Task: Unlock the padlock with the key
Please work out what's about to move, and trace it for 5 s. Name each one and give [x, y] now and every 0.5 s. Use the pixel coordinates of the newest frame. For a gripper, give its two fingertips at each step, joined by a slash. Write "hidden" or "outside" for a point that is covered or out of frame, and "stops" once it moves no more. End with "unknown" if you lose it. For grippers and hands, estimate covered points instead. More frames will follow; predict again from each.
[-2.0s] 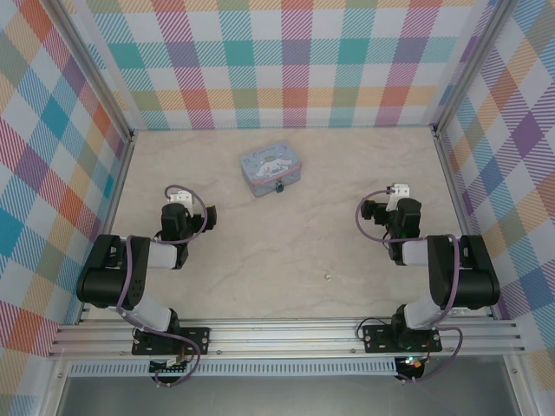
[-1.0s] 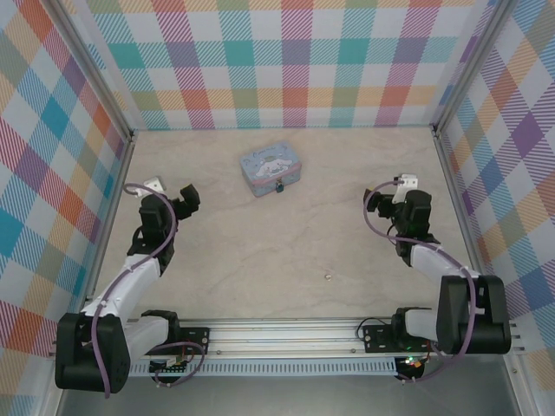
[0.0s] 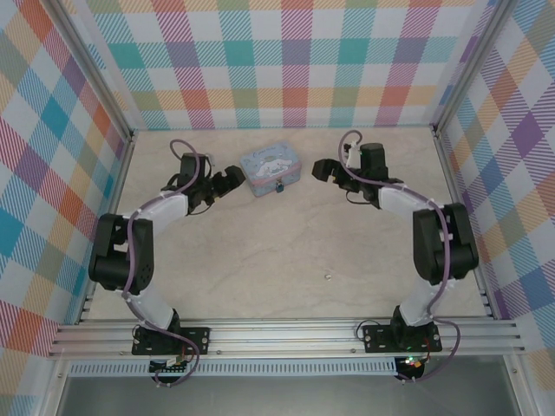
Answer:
light blue cartoon tin box: [271, 169] [271, 172] [272, 175] [273, 181] [273, 202] [272, 209] stops
small teal padlock: [279, 187] [277, 191] [275, 195] [272, 202] [267, 223] [267, 231] stops
robot's left gripper: [222, 191]/[241, 177] [235, 183]/[253, 170] [247, 177]/[263, 165] [248, 181]/[264, 171] [248, 199]/[266, 189] [233, 191]/[257, 181] [222, 203]/[246, 195] stops
robot's right gripper: [314, 169]/[333, 176] [297, 152]/[315, 160] [280, 154]/[296, 160] [283, 180]/[298, 186] [282, 211]/[298, 215] [294, 218]/[315, 219] [321, 258]/[337, 260] [324, 268]/[335, 271] [323, 274]/[331, 276] [326, 276]/[329, 277] [326, 266]/[326, 266]

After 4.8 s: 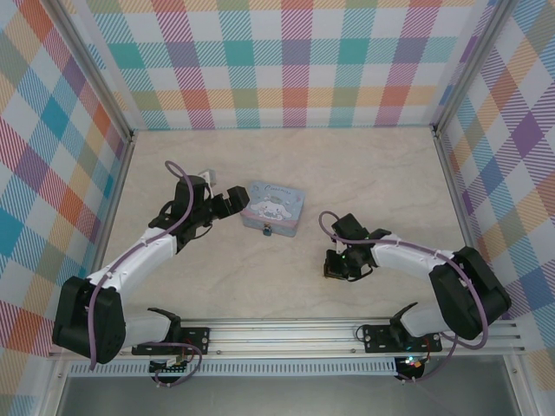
small silver key with ring: [327, 276] [312, 256] [298, 236] [289, 223] [291, 222] [291, 221] [291, 212] [291, 203] [292, 199] stops
robot's left gripper: [220, 204]/[244, 195] [242, 194]/[254, 195] [277, 210]/[280, 214] [289, 215]/[291, 219] [289, 215]/[292, 220] [292, 218]/[292, 218] [290, 208]/[291, 208] [293, 191]/[293, 191] stops
robot's right gripper: [326, 275]/[327, 275] [314, 242]/[315, 242] [295, 223]/[295, 223] [290, 226]/[290, 226] [289, 227]/[289, 226] [288, 226]/[288, 226] [297, 226]/[301, 216] [296, 210]/[297, 198] [294, 205]/[294, 197] [291, 205]/[292, 199] [292, 200]/[292, 200]

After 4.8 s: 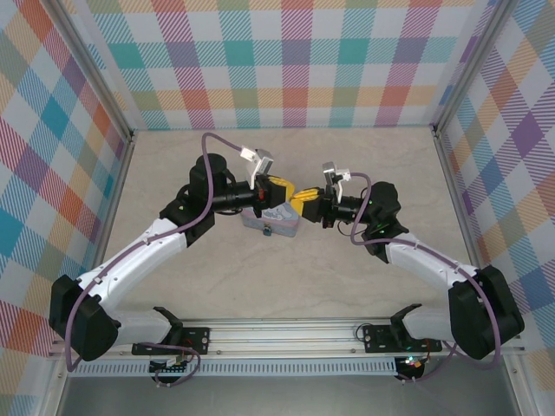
small silver key with ring: [291, 198] [293, 200] [287, 205] [279, 211] stops
robot's left gripper: [294, 188]/[294, 188] [291, 185]/[294, 189] [258, 199]/[275, 210] [251, 227]/[270, 230] [252, 231]/[271, 231] [255, 232]/[273, 233] [257, 232]/[273, 236] [258, 231]/[273, 235] [261, 229]/[276, 233] [268, 229]/[280, 232] [271, 229]/[280, 230]
robot's right gripper: [292, 203]/[292, 200] [293, 201]/[293, 201] [295, 211]/[295, 211] [283, 210]/[283, 210] stops

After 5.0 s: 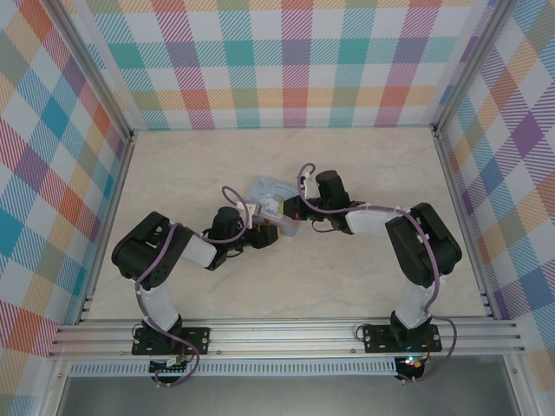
small teal padlock: [267, 225] [267, 224] [267, 222] [269, 219] [270, 216] [271, 211] [271, 206] stops
small silver key with ring: [277, 208] [277, 208] [277, 208] [277, 208] [280, 209] [287, 215] [292, 227] [289, 227] [286, 224] [284, 222] [283, 220]
robot's left gripper: [271, 229]/[280, 230] [271, 228]/[278, 228] [271, 227]/[278, 226] [272, 226]/[277, 224] [272, 223]/[276, 222] [273, 220]/[277, 219] [273, 215]/[276, 213] stops
robot's right gripper: [280, 209]/[281, 209] [280, 209]/[281, 209] [280, 209]/[281, 209] [281, 209]/[281, 209] [282, 209]/[282, 209] [292, 222]/[292, 222] [296, 235]/[296, 235] [293, 232]/[293, 232] [287, 228]/[287, 227] stops

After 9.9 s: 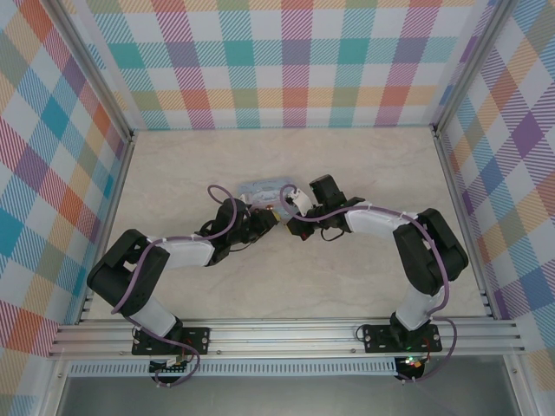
small teal padlock: [271, 210] [271, 210] [271, 210] [271, 209] [271, 208] [270, 207] [270, 206] [271, 207] [271, 207] [271, 218] [271, 226]
small silver key with ring: [285, 224] [284, 224] [283, 223] [283, 221] [282, 220] [280, 219] [279, 218] [278, 217] [277, 216] [277, 225] [277, 231]
robot's left gripper: [274, 221]/[277, 219] [274, 221]/[277, 219] [274, 221]/[277, 219] [274, 220]/[277, 218] [273, 218]/[276, 216] [272, 218]/[274, 216] [272, 218]/[274, 216] [273, 216]/[275, 214] [271, 214]/[273, 213] [272, 224]/[275, 222] [259, 235]/[271, 224]
robot's right gripper: [287, 227]/[287, 227] [285, 228]/[285, 228] [284, 228]/[285, 228] [284, 227]/[284, 226] [282, 223]/[282, 223] [282, 222]/[282, 222] [281, 222]/[281, 222] [280, 217]/[280, 216] [278, 215]/[278, 215] [280, 226]/[280, 226] [279, 233]/[279, 233]

